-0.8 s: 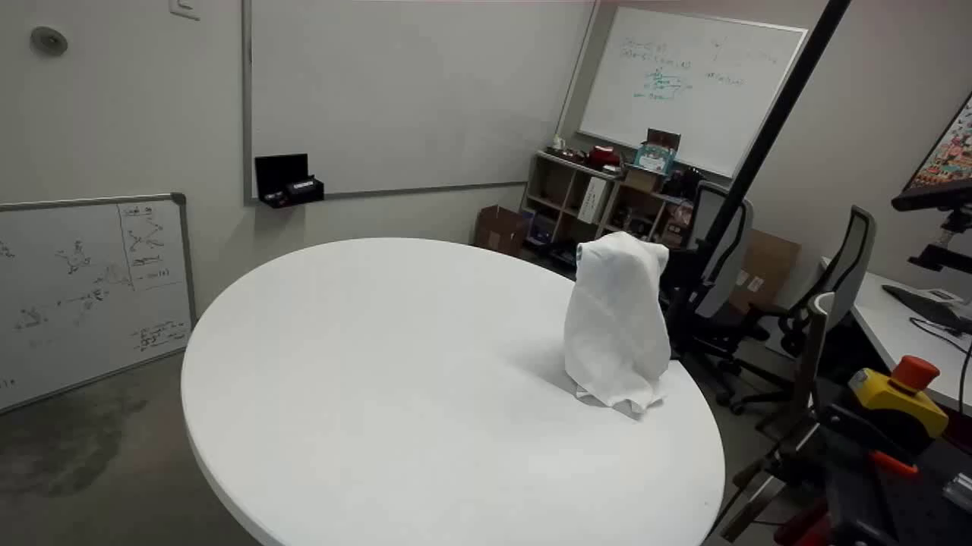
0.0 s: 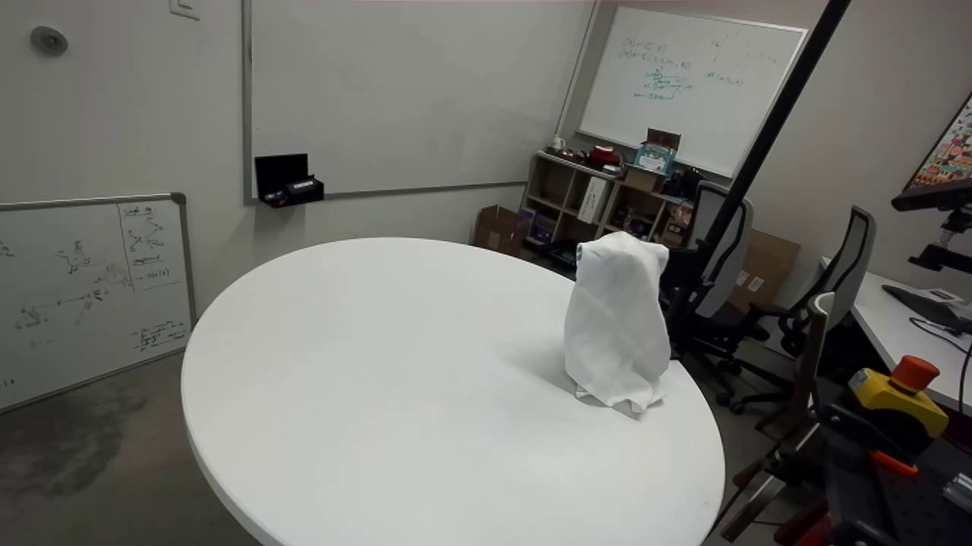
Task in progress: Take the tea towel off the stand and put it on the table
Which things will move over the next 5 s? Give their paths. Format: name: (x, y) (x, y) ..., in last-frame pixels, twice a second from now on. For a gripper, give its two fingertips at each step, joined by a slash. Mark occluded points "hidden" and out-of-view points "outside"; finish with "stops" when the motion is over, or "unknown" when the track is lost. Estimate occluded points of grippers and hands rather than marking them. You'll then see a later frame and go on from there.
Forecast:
gripper: outside outside (936, 66)/(920, 60) (838, 111)/(814, 111) (763, 141)/(733, 145) (713, 167)/(683, 173) (700, 172)/(669, 178) (691, 186)/(668, 193) (664, 206)/(651, 217) (650, 229)/(638, 242) (639, 241)/(627, 254)

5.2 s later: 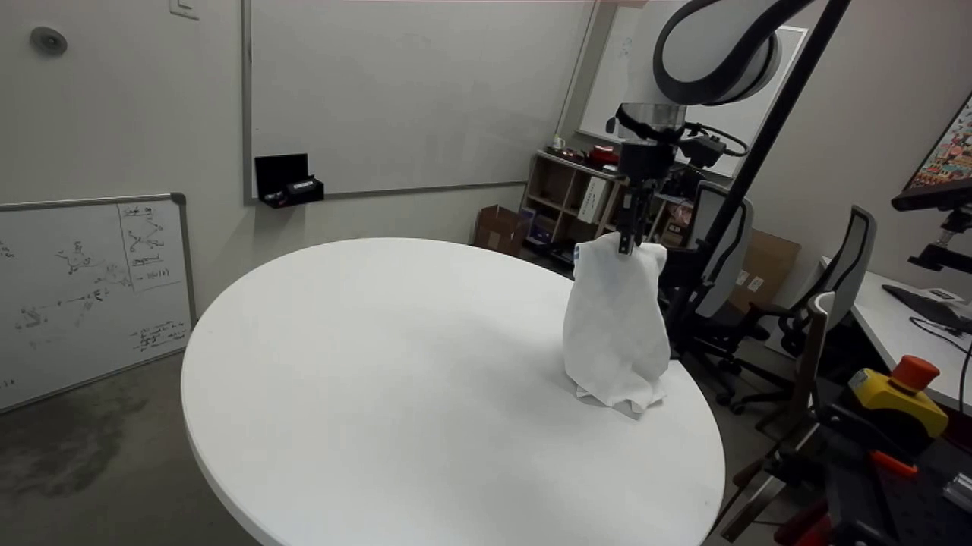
white tea towel with blue stripes: (617, 325) (614, 320) (612, 316) (601, 294) (584, 262) (568, 230) (544, 243) (559, 319) (572, 381) (554, 394) (537, 408)
gripper: (634, 245)/(624, 256) (624, 245)/(622, 248) (624, 242)/(623, 243) (625, 188)/(624, 189) (628, 123)/(628, 123) (624, 72)/(625, 72) (609, 44)/(611, 44) (611, 174)/(613, 175) (633, 271)/(635, 273) (599, 296)/(601, 298) (557, 278)/(566, 296)

